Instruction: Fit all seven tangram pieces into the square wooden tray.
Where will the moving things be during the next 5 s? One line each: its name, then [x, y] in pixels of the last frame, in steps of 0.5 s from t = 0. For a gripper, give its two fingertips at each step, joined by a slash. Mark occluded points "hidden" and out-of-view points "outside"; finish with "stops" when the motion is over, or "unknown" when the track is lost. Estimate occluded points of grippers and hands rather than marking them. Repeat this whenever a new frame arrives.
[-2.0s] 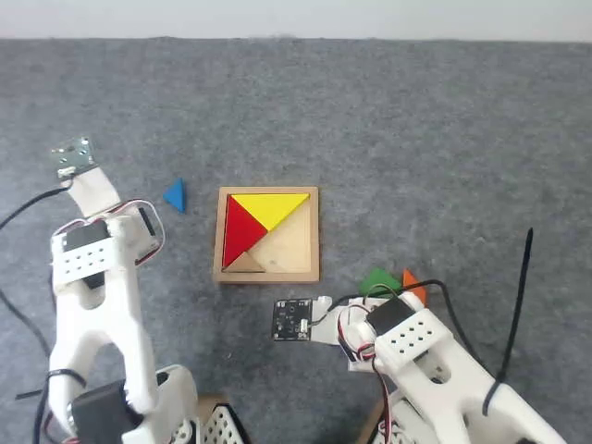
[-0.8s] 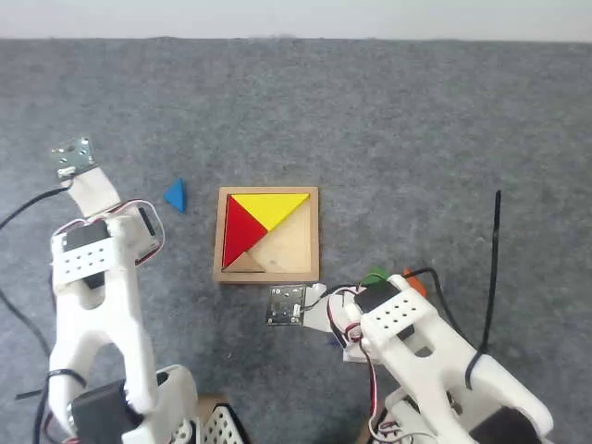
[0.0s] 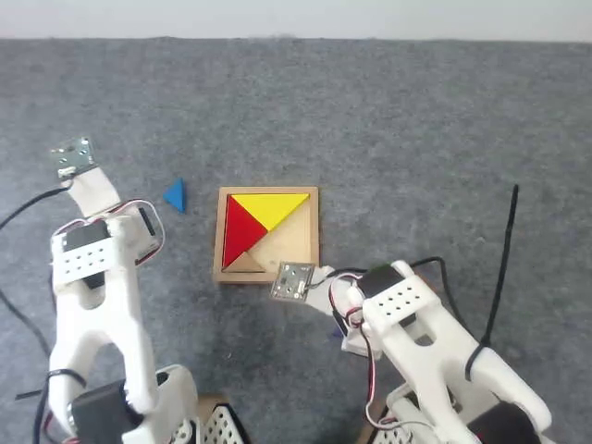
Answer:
purple triangle: [353, 321] [326, 287] [299, 252] [289, 241] [291, 245] [294, 249] [296, 253] [297, 257] [298, 262] stops
left gripper: [132, 244]/[142, 239] [132, 244]/[142, 239] [132, 244]/[142, 239] [132, 244]/[142, 239] [132, 244]/[142, 239] [132, 244]/[142, 239] [132, 244]/[142, 239] [132, 244]/[142, 239] [133, 242]/[144, 236] [136, 236]/[149, 229] [155, 216]/[180, 221]
right gripper: [351, 331]/[355, 310] [320, 293]/[332, 280] [289, 255]/[309, 250] [279, 243]/[301, 239] [282, 248]/[302, 241] [285, 253]/[304, 243] [286, 255]/[305, 243] [285, 252]/[304, 241] [296, 251]/[312, 242] [313, 255]/[329, 245] [346, 269]/[369, 259]

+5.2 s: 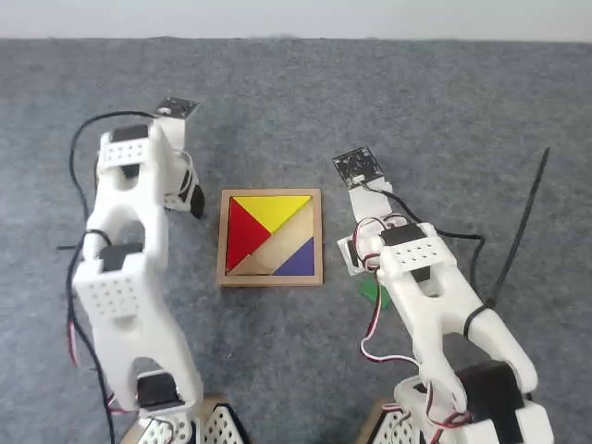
green square: [380, 288] [380, 288] hidden hidden hidden hidden [272, 250] [272, 251] [273, 252] [275, 250] [270, 254]
left gripper: [166, 205]/[199, 217] [128, 192]/[157, 191] [135, 197]/[164, 198] [148, 226]/[181, 228] [160, 265]/[199, 265] [156, 265]/[196, 265] [153, 265]/[193, 265] [152, 265]/[191, 265] [152, 265]/[191, 264] [151, 265]/[191, 263] [148, 261]/[189, 253]
right gripper: [364, 277]/[390, 268] [359, 284]/[392, 272] [363, 292]/[393, 274] [364, 299]/[388, 274] [348, 296]/[367, 267] [312, 281]/[333, 255] [275, 267]/[298, 243] [262, 263]/[284, 240] [268, 260]/[291, 236] [293, 243]/[307, 232] [290, 241]/[301, 232]

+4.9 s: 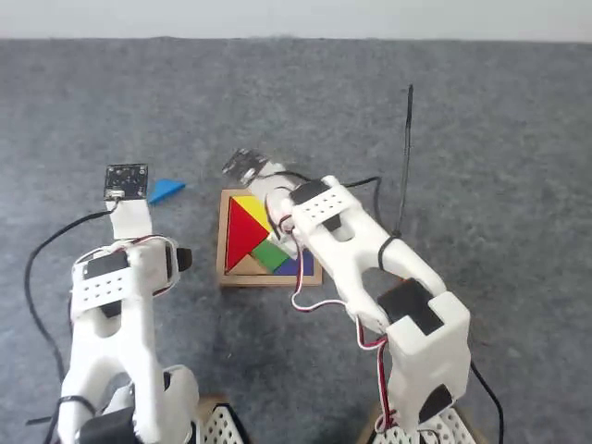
small blue triangle: [165, 190] [165, 190] hidden [165, 190] [165, 190] [164, 193] [164, 198] [163, 203] [162, 208] stops
left gripper: [149, 265]/[190, 259] [144, 248]/[185, 231] [151, 212]/[187, 194] [146, 191]/[180, 176] [152, 183]/[181, 193] [153, 188]/[178, 207] [152, 196]/[172, 219] [152, 201]/[172, 225] [152, 205]/[175, 227] [151, 209]/[177, 224] [151, 209]/[178, 222]
right gripper: [283, 245]/[294, 235] [319, 227]/[330, 218] [325, 250]/[336, 241] [327, 257]/[338, 247] [327, 257]/[339, 248] stops

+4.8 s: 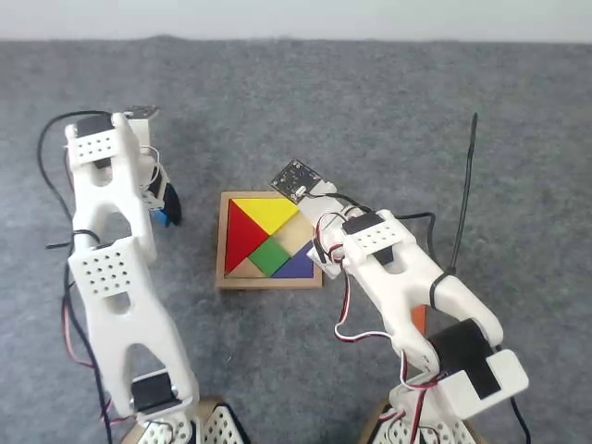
left gripper: [151, 210]/[178, 223] [151, 208]/[179, 220] [150, 209]/[178, 220] [148, 211]/[178, 218] [147, 213]/[177, 216] [151, 200]/[180, 202] [153, 201]/[183, 206] [155, 203]/[181, 212] [156, 204]/[178, 213] stops

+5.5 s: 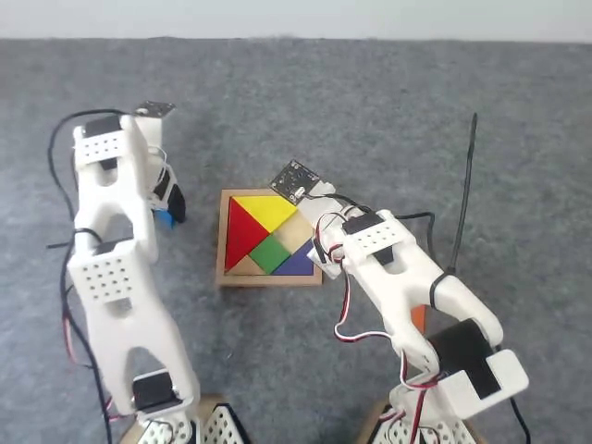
small blue triangle: [164, 214] [166, 214] [166, 214] [169, 221] [202, 226] [243, 231] [283, 235] [293, 236] [293, 236] [293, 236] hidden
left gripper: [156, 208]/[180, 222] [158, 209]/[179, 218] [158, 209]/[179, 217] [161, 218]/[182, 225] [193, 223]/[214, 228] [233, 227]/[254, 229] [272, 231]/[294, 231] [276, 228]/[303, 226] [249, 224]/[277, 219] [169, 238]/[195, 226] [166, 241]/[191, 229]
right gripper: [327, 262]/[338, 253] [327, 262]/[338, 253] [327, 262]/[338, 253] [327, 262]/[338, 253] [336, 265]/[347, 256] [348, 268]/[359, 260] [360, 272]/[371, 264] [363, 273]/[374, 265] [352, 268]/[363, 260] [305, 247]/[316, 239] [292, 239]/[303, 230]

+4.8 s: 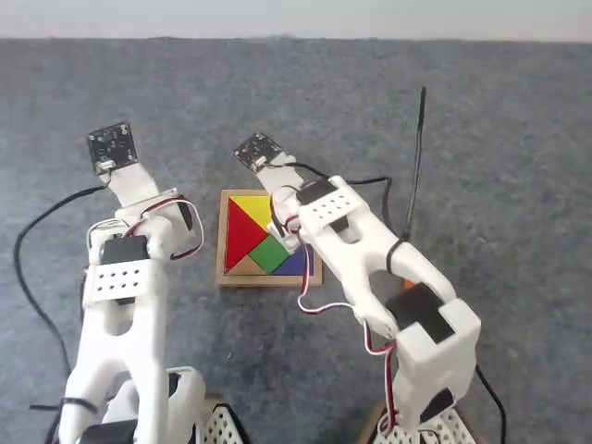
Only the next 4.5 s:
orange parallelogram: [414, 302] [414, 302] [414, 302] [414, 302] [414, 302] [414, 302] [414, 302] [414, 302] [418, 297] [347, 250]
right gripper: [291, 240]/[302, 230] [293, 238]/[304, 228] [289, 239]/[299, 229] [285, 241]/[294, 229] [324, 231]/[336, 222] [385, 286]/[404, 277] [398, 299]/[426, 294] [401, 299]/[425, 295] [406, 293]/[429, 290] [335, 251]/[357, 243]

